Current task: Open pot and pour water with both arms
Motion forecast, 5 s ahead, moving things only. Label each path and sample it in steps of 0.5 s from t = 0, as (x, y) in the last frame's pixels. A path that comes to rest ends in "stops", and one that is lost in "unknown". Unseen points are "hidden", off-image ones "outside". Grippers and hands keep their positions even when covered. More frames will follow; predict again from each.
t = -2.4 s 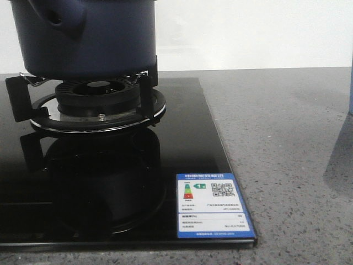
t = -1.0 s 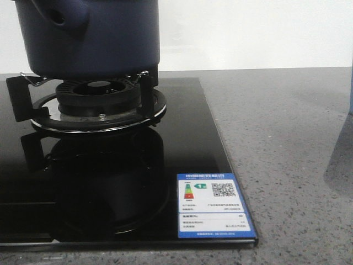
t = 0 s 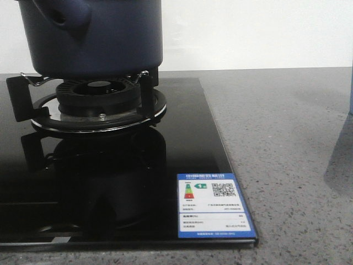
light blue cup: (351, 88) (351, 88) (351, 88) (351, 88) (351, 88) (351, 88) hidden hidden (286, 1) hidden hidden

